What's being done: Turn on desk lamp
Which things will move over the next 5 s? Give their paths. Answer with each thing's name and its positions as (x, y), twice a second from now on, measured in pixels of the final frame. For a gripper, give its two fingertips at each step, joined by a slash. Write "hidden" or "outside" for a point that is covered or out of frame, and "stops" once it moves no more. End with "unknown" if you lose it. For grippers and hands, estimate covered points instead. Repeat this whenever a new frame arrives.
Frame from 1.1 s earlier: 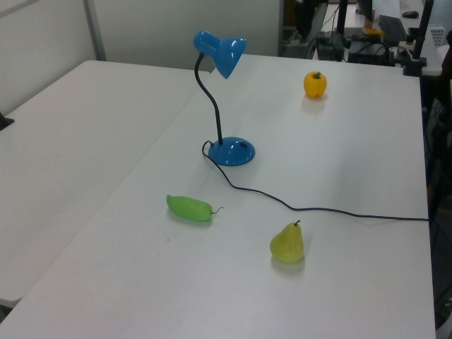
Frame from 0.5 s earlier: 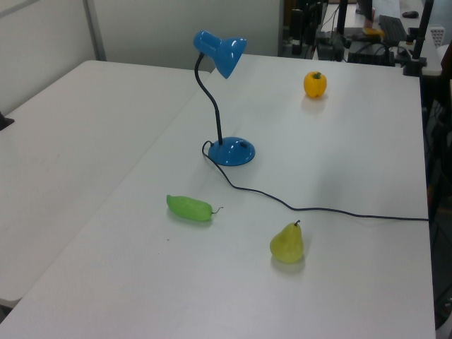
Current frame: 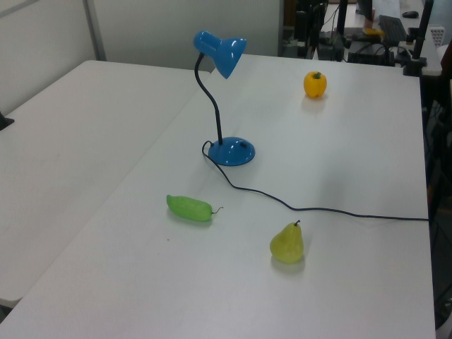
gripper: (313, 46)/(302, 56) (312, 55)/(305, 64) (298, 64)/(298, 64) (268, 96)/(268, 96) (257, 115)/(257, 115) (251, 126)/(251, 126) (246, 133)/(246, 133) (241, 137)/(241, 137) (241, 138)/(241, 138) (241, 141)/(241, 141) (241, 142)/(241, 142)

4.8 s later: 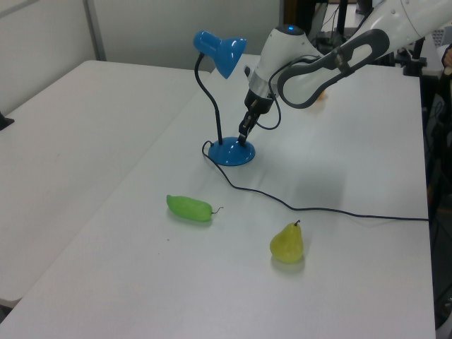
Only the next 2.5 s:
gripper: (241, 141)/(241, 141) (239, 146)/(239, 146) (239, 147)/(239, 147) (252, 129)/(251, 129) (285, 101)/(283, 102) (303, 85)/(286, 95)

